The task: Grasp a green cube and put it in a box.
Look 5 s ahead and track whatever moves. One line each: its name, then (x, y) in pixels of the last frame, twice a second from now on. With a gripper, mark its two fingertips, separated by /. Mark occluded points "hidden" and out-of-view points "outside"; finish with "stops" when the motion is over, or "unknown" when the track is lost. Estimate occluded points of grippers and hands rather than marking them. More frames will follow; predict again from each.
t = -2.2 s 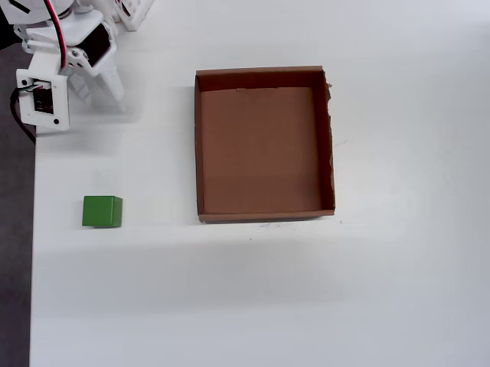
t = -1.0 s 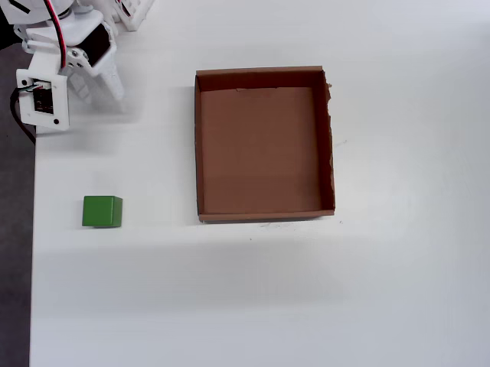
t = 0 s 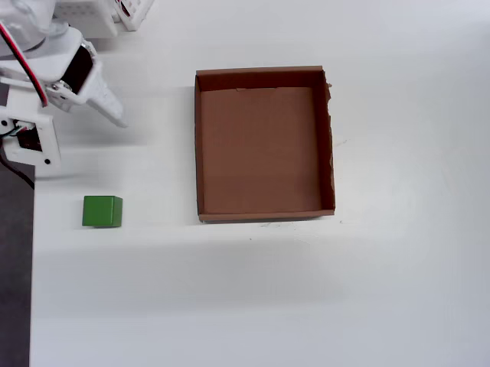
green cube: (103, 211) (103, 211) (103, 211) (103, 211) (103, 211) (103, 211) (104, 212) (106, 211) (115, 207) hidden hidden
white robot gripper: (126, 126)/(61, 109) (116, 185)/(49, 169) (121, 213)/(57, 199) (131, 215)/(70, 202) (132, 220)/(73, 205) (131, 219)/(78, 206) (128, 216)/(85, 207) (127, 215)/(93, 207) (137, 210)/(102, 204) (204, 191)/(166, 187) (264, 158)/(227, 158)

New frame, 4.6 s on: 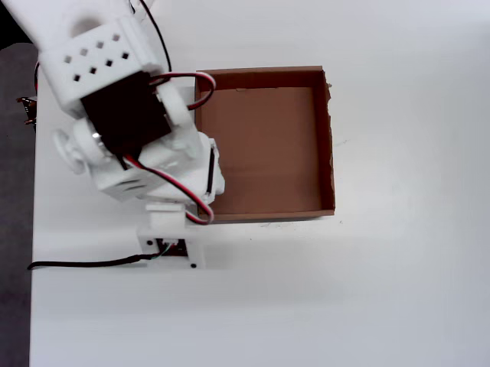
white robot gripper: (220, 186)/(181, 183) (276, 151)/(239, 152) (276, 149)/(243, 150) (229, 153)/(186, 149) (170, 158)/(114, 148) (126, 140)/(76, 131) (116, 114)/(81, 111) (125, 106)/(93, 104) (129, 104)/(99, 103) (133, 107)/(100, 104) (134, 109)/(100, 104)

